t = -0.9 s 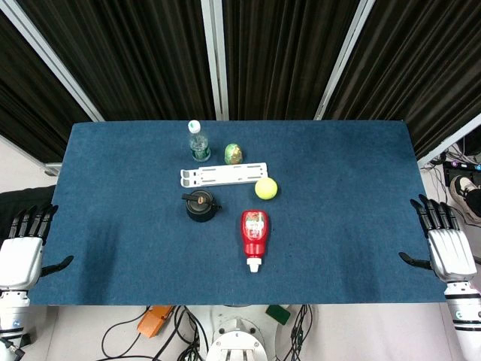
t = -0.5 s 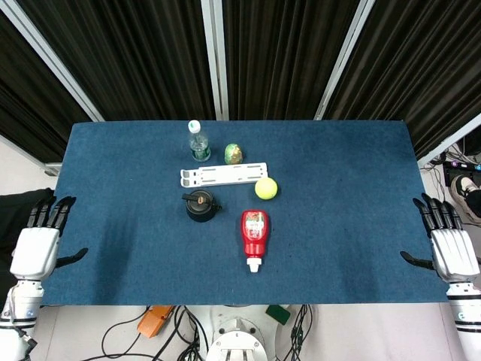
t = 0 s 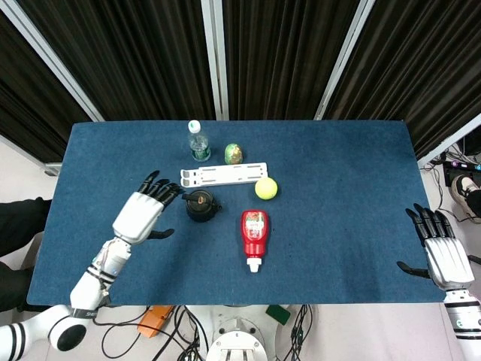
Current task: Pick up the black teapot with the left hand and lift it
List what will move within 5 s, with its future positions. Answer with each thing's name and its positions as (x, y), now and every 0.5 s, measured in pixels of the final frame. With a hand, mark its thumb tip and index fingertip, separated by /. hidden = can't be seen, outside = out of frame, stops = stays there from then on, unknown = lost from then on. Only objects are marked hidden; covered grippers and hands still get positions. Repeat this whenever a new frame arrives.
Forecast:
black teapot: (201, 206) (201, 206) (201, 206) (201, 206) (201, 206) (198, 213) (188, 204) (181, 199) (174, 196) (165, 190) (159, 183)
left robot hand: (174, 231)/(183, 191) (195, 220)/(202, 189) (198, 220)/(207, 193) (199, 227)/(203, 200) (208, 233)/(203, 204) (219, 213)/(198, 200) (213, 197)/(188, 189) (202, 194)/(180, 183) (188, 186)/(173, 181) (176, 181)/(167, 178) (174, 180)/(165, 174)

